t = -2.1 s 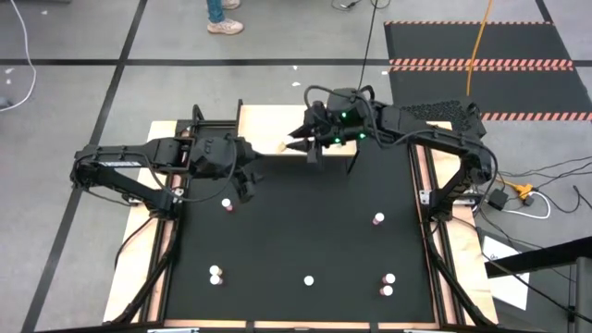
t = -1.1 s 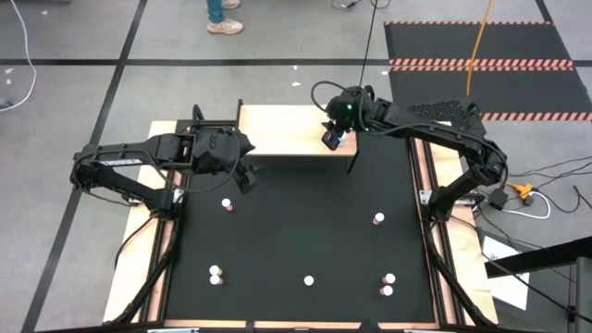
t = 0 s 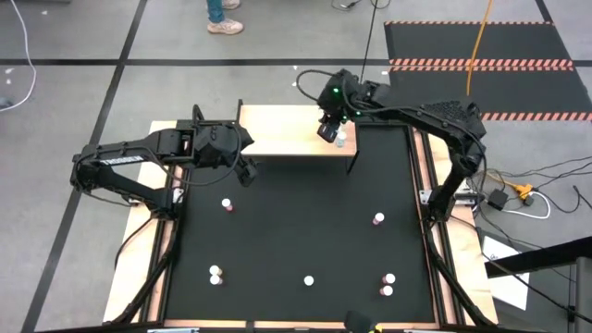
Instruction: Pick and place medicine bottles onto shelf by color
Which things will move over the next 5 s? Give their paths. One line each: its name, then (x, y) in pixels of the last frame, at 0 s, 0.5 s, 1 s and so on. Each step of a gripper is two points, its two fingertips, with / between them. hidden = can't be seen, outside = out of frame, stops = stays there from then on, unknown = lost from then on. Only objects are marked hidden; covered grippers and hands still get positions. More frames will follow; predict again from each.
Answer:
left gripper: (253, 142)/(261, 162) (253, 142)/(261, 162) (253, 142)/(261, 162) (253, 142)/(261, 162) (253, 142)/(261, 162) (255, 144)/(261, 163) (259, 153)/(263, 172) (257, 168)/(262, 188) (256, 183)/(261, 204) (237, 191)/(244, 209) (211, 223)/(218, 240)
right gripper: (323, 112)/(319, 121) (323, 117)/(320, 127) (324, 117)/(321, 127) (325, 117)/(322, 127) (327, 111)/(322, 124) (334, 105)/(327, 119) (333, 130)/(325, 146) (335, 181)/(329, 197) (338, 232)/(332, 249) (316, 239)/(313, 256) (286, 236)/(285, 253)

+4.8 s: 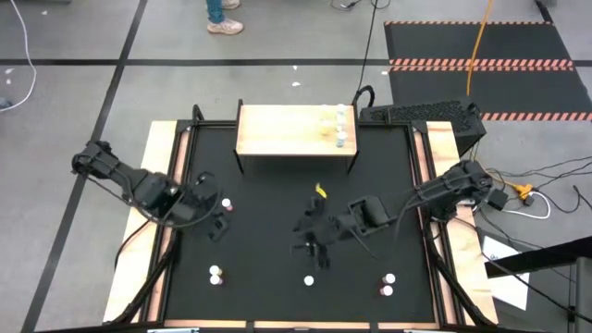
left gripper: (220, 199)/(229, 215) (198, 259)/(200, 277) (186, 270)/(188, 289) (185, 278)/(187, 297) (198, 274)/(202, 294) (211, 266)/(213, 285) (217, 265)/(217, 281) (220, 267)/(218, 280) (221, 267)/(219, 280) (223, 264)/(219, 279) (225, 262)/(220, 277)
right gripper: (293, 230)/(290, 248) (275, 244)/(278, 260) (237, 250)/(242, 265) (218, 251)/(223, 267) (223, 240)/(227, 257) (239, 220)/(241, 237) (250, 212)/(250, 229) (252, 213)/(252, 230) (253, 217)/(253, 233) (256, 226)/(258, 242) (259, 233)/(261, 249)

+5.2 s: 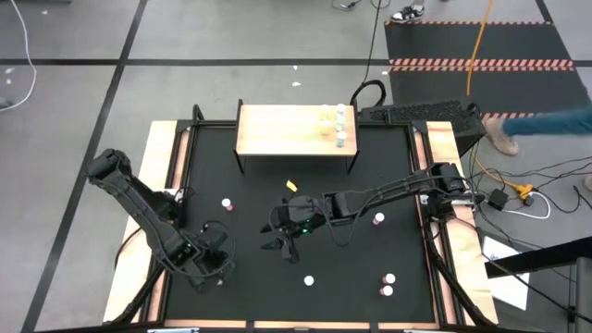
yellow medicine bottle with white cap: hidden hidden hidden hidden (240, 276) hidden hidden (262, 251) (267, 243) (274, 235) (275, 235)
left gripper: (226, 262)/(220, 277) (232, 268)/(224, 281) (232, 269)/(223, 283) (235, 265)/(226, 280) (238, 262)/(229, 277) (242, 268)/(234, 283) (242, 271)/(236, 282) (252, 256)/(249, 267) (265, 238)/(264, 249) (271, 230)/(270, 241) (272, 230)/(271, 241)
right gripper: (259, 231)/(260, 248) (262, 229)/(262, 245) (261, 229)/(261, 245) (261, 228)/(262, 243) (262, 226)/(264, 240) (263, 226)/(261, 240) (265, 231)/(261, 245) (273, 226)/(270, 241) (275, 223)/(273, 242) stops

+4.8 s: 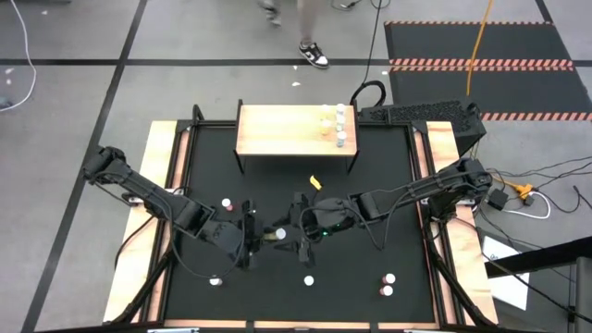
yellow medicine bottle with white cap: (275, 235) (275, 236) (276, 233) (279, 228) (285, 213) (291, 197) (294, 188) hidden hidden hidden hidden
left gripper: (272, 230)/(271, 241) (272, 230)/(271, 241) (274, 228)/(273, 240) (275, 224)/(275, 238) (274, 213)/(277, 229) (273, 202)/(278, 220) (273, 192)/(279, 210) (273, 180)/(279, 199) stops
right gripper: (272, 225)/(273, 247) (272, 225)/(273, 246) (274, 222)/(275, 241) (277, 216)/(278, 234) (285, 202)/(284, 218) (293, 188)/(291, 201) (305, 167)/(302, 178) (322, 134)/(318, 143) stops

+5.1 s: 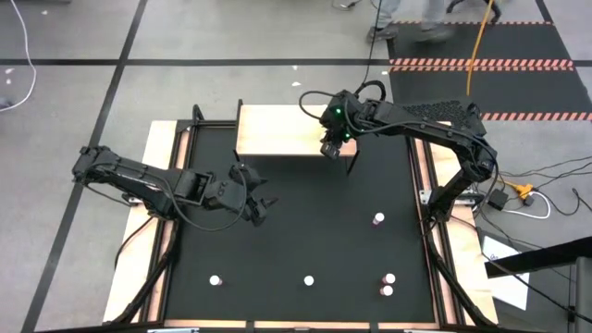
right gripper: (324, 133)/(321, 142) (324, 133)/(321, 142) (326, 131)/(321, 142) (332, 128)/(327, 139) (339, 125)/(333, 135) (345, 121)/(339, 131) (348, 124)/(343, 136) (352, 128)/(346, 142) (352, 128)/(345, 139) stops

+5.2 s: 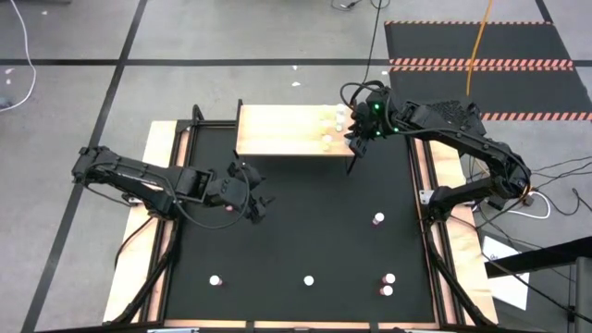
left gripper: (265, 179)/(275, 198) (265, 179)/(275, 198) (265, 176)/(273, 195) (265, 175)/(273, 195) (265, 173)/(272, 193) (264, 172)/(272, 193) (270, 166)/(279, 184) (279, 151)/(288, 166) (274, 134)/(286, 150) (271, 121)/(284, 137) (272, 122)/(284, 138)
right gripper: (349, 128)/(344, 136) (351, 128)/(345, 136) (350, 127)/(344, 136) (348, 126)/(343, 135) (342, 129)/(338, 137) (344, 129)/(340, 137) (349, 130)/(345, 141) (348, 136)/(345, 150) (346, 138)/(344, 153) stops

